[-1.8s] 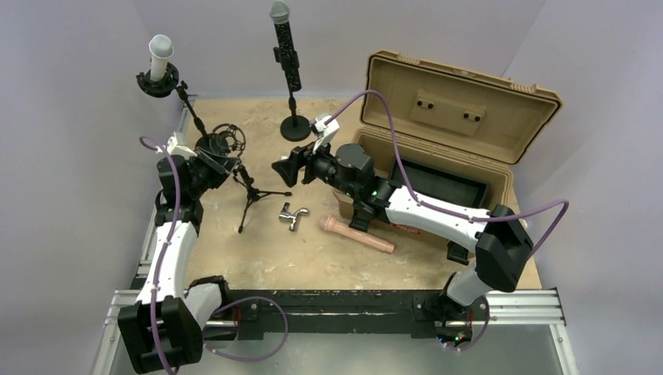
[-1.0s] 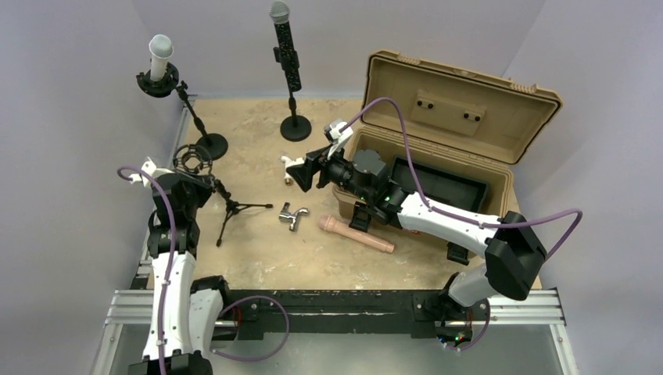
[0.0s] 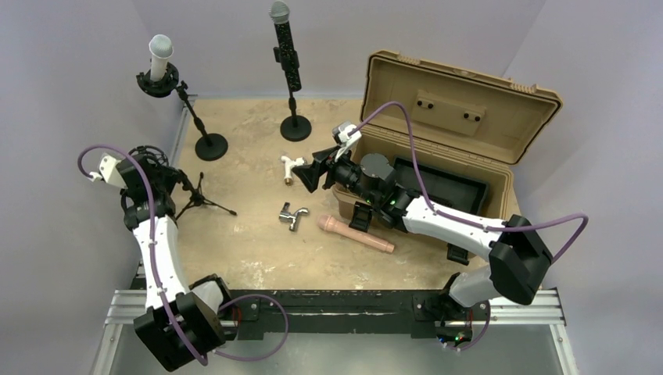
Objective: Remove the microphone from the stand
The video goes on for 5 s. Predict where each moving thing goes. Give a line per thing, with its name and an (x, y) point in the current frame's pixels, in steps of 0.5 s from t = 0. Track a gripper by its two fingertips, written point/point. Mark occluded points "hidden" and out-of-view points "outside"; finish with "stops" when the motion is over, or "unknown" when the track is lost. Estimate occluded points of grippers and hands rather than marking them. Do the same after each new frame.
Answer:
robot's left gripper: (162, 184)/(169, 170) (151, 177)/(167, 154) (219, 140)/(241, 133) (228, 105)/(261, 101) (129, 56)/(170, 38) (131, 48)/(170, 38) (140, 51)/(173, 43) (138, 47)/(157, 43) (135, 38)/(154, 34) (147, 9)/(170, 6) (225, 107)/(243, 106)
robot's right gripper: (294, 168)/(312, 154) (299, 164)/(317, 150) (304, 160)/(323, 148) (307, 159)/(327, 147) (310, 156)/(329, 145) (312, 155)/(331, 145) stops

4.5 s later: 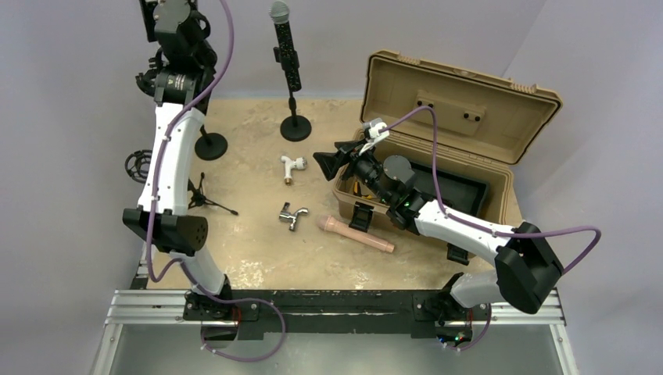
white microphone: hidden hidden (306, 226) (335, 244) (350, 248) stops
robot's left gripper: (146, 9)/(169, 6) (223, 106)/(241, 105) (287, 209)/(297, 202) (310, 247)/(318, 236) (334, 243)/(337, 231) (325, 251)/(332, 227) (307, 252)/(321, 227) (248, 191)/(274, 176) (177, 120)/(192, 93) (175, 114)/(178, 86) (176, 109)/(177, 82)

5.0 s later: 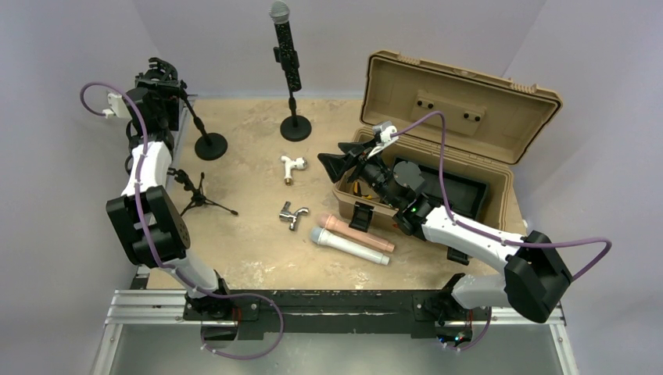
round-base stand with shock mount: (184, 108) (184, 108) (184, 108) (185, 108) (189, 114) (193, 120) stops
black microphone with silver head: (286, 46) (286, 46) (286, 46) (286, 46) (286, 46) (286, 46) (286, 46) (286, 46) (286, 46) (285, 44) (263, 53)
round-base stand with clip: (293, 99) (293, 99) (293, 99) (293, 99) (293, 99) (293, 99) (293, 99) (293, 99) (293, 99) (293, 99) (271, 109)
robot's left gripper: (176, 109)/(177, 82) (175, 109)/(176, 84) (175, 109)/(176, 86) (177, 107)/(180, 87) (185, 120)/(187, 103) (188, 128)/(191, 110) (169, 96)/(179, 70) (233, 65)/(253, 61) (275, 40)/(290, 44) (281, 35)/(291, 37) (268, 37)/(277, 37)

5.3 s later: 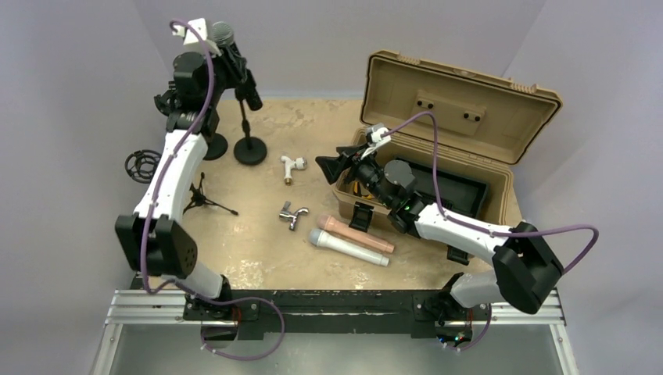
black microphone with silver head: (236, 65) (234, 91) (232, 117) (233, 115) (232, 115) (233, 112) (234, 110) (226, 118) (229, 122) (235, 124) (236, 122)
round-base stand with clip: (246, 121) (248, 142) (250, 162) (250, 163) (250, 163) (250, 162) (250, 162) (252, 165) stops
robot's left gripper: (232, 60)/(243, 58) (219, 104)/(230, 99) (222, 120)/(241, 111) (187, 134)/(222, 123) (130, 167)/(168, 148) (119, 175)/(152, 154) (131, 168)/(164, 148) (179, 168)/(214, 160) (222, 173)/(256, 184) (215, 146)/(248, 155) (236, 141)/(258, 153)
robot's right gripper: (317, 157)/(336, 148) (305, 159)/(323, 148) (288, 151)/(308, 140) (261, 121)/(288, 109) (218, 123)/(256, 113) (223, 119)/(255, 110) (228, 104)/(242, 98) (219, 117)/(228, 106) (226, 125)/(229, 112) stops

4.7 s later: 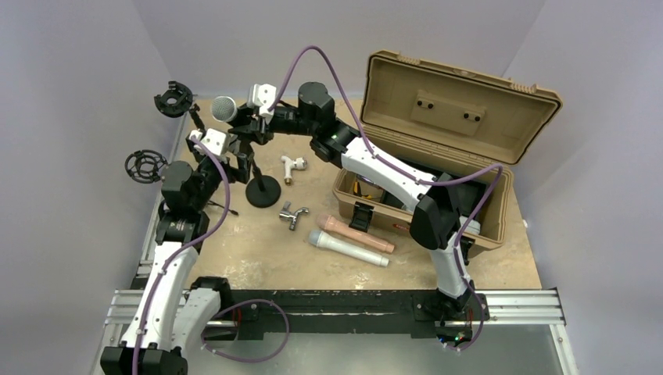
black microphone with silver head: (236, 123) (235, 120) (234, 116) (239, 112) (242, 114) (244, 115) (244, 115) (239, 110) (244, 77) (270, 62) (296, 127)
robot's left gripper: (222, 140)/(252, 152) (244, 147)/(251, 151) (236, 147)/(250, 154) (235, 140)/(250, 147) (236, 146)/(253, 154) (228, 142)/(256, 155) (231, 139)/(256, 150) (239, 138)/(249, 142) (235, 138)/(249, 144) (230, 138)/(254, 147) (210, 141)/(243, 148)
robot's right gripper: (229, 127)/(231, 113) (230, 127)/(231, 113) (224, 120)/(228, 107) (226, 113)/(229, 100) (231, 123)/(234, 109) (234, 119)/(237, 106) (233, 121)/(236, 107) (227, 115)/(230, 101) (217, 75)/(224, 59) (264, 62)/(275, 47) (280, 133)/(289, 121)

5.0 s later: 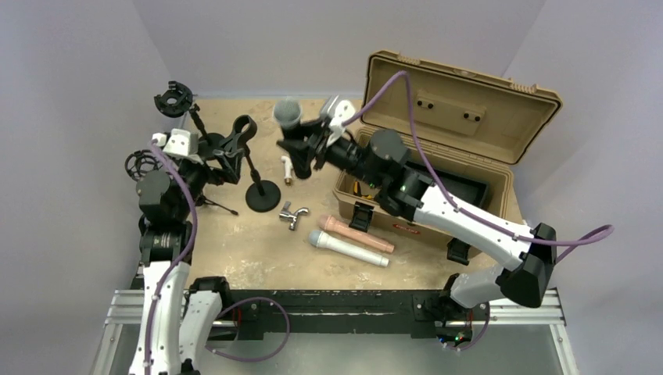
black microphone with silver head: (295, 137) (303, 179) (311, 222) (317, 257) stops
robot's left gripper: (208, 141)/(241, 148) (183, 157)/(221, 156) (183, 157)/(221, 156) (183, 159)/(222, 157) (183, 159)/(221, 158) (182, 159)/(221, 158) (184, 159)/(222, 157) (186, 158)/(224, 157) (182, 127)/(220, 128) (235, 124)/(258, 125) (243, 119)/(255, 121)
robot's right gripper: (278, 140)/(287, 128) (279, 262)/(282, 249) (300, 269)/(304, 258) (303, 265)/(308, 254) (300, 265)/(309, 244) (299, 265)/(309, 241) (274, 242)/(289, 213) (279, 219)/(303, 190) (305, 209)/(333, 182) (312, 205)/(341, 179) (310, 206)/(339, 180)

